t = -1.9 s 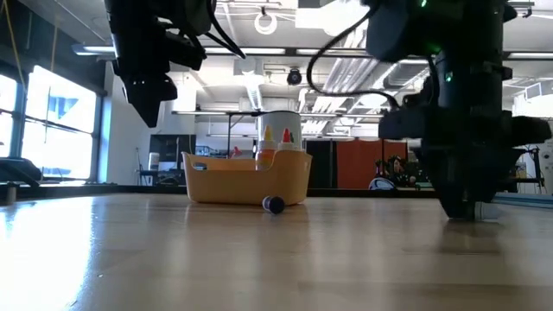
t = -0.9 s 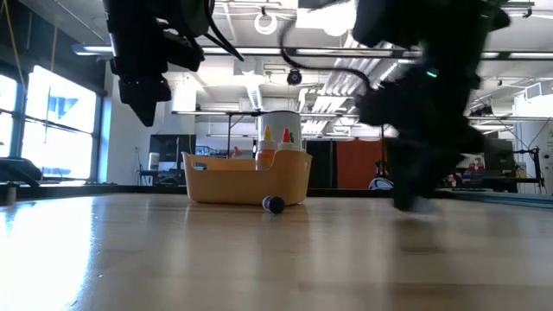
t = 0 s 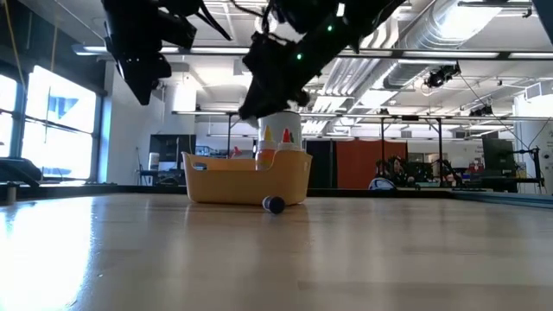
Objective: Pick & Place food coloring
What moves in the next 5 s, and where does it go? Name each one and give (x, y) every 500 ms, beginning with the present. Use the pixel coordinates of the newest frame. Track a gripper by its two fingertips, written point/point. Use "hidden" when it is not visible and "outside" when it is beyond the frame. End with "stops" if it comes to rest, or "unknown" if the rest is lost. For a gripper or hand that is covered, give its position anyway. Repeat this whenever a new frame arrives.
small food coloring bottle: (249, 116) (238, 118) (227, 130) (222, 148) hidden hidden hidden hidden hidden hidden hidden
small food coloring bottle: (273, 204) (273, 204) (273, 204) (273, 204) (273, 204) (273, 204) (273, 204) (273, 204) (273, 204) (273, 204) (238, 203)
robot's left gripper: (143, 94)/(146, 102) (147, 92)/(150, 101) (148, 93)/(152, 101) (148, 93)/(152, 102) (148, 93)/(152, 102) (146, 93)/(149, 101) (156, 83)/(156, 90) (267, 101)/(256, 107) (271, 177)/(256, 186) (279, 188)/(262, 196) (275, 205)/(259, 214)
robot's right gripper: (241, 116)/(245, 117) (231, 127)/(234, 127) (224, 132)/(227, 131) (217, 160)/(220, 157) (218, 163)/(223, 158) (217, 103)/(223, 100) (269, 25)/(273, 26) (355, 24)/(358, 31) (375, 109)/(381, 113) (370, 107)/(376, 113) (369, 105)/(374, 112)

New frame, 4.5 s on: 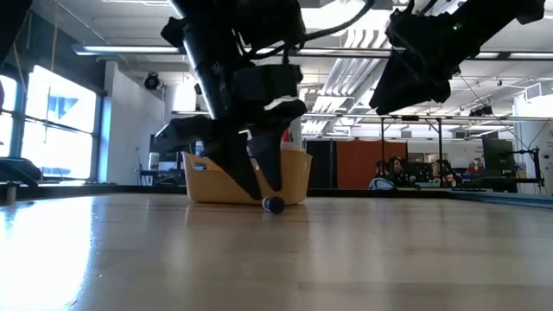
small food coloring bottle: (273, 204) (238, 203) (202, 202) (180, 201) (179, 201) (179, 201) (179, 201) (179, 201) (177, 201) stops
robot's left gripper: (279, 188)/(262, 196) (275, 205)/(259, 214) (227, 159)/(214, 164) (168, 162)/(169, 171) (176, 174)/(180, 181) (124, 139)/(123, 150) (105, 158)/(113, 165) (169, 173)/(181, 174) (175, 178)/(188, 179) (173, 195)/(186, 198) (171, 205)/(184, 209)

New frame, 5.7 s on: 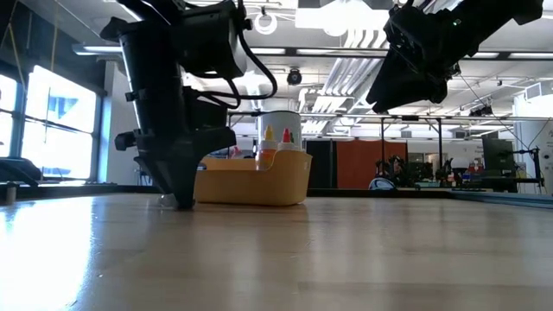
robot's left gripper: (177, 211)/(183, 213) (223, 168)/(229, 170) (218, 154)/(226, 158) (212, 146)/(219, 152) (161, 56)/(166, 59) (162, 54)/(157, 46) (142, 72)/(135, 65) (138, 81)/(130, 74) stops
robot's right gripper: (366, 102)/(372, 110) (366, 103)/(372, 110) (367, 103)/(372, 111) (368, 100)/(372, 107) (421, 47)/(417, 59) (440, 8)/(428, 25) (463, 4)/(447, 21) (442, 64)/(432, 74) stops

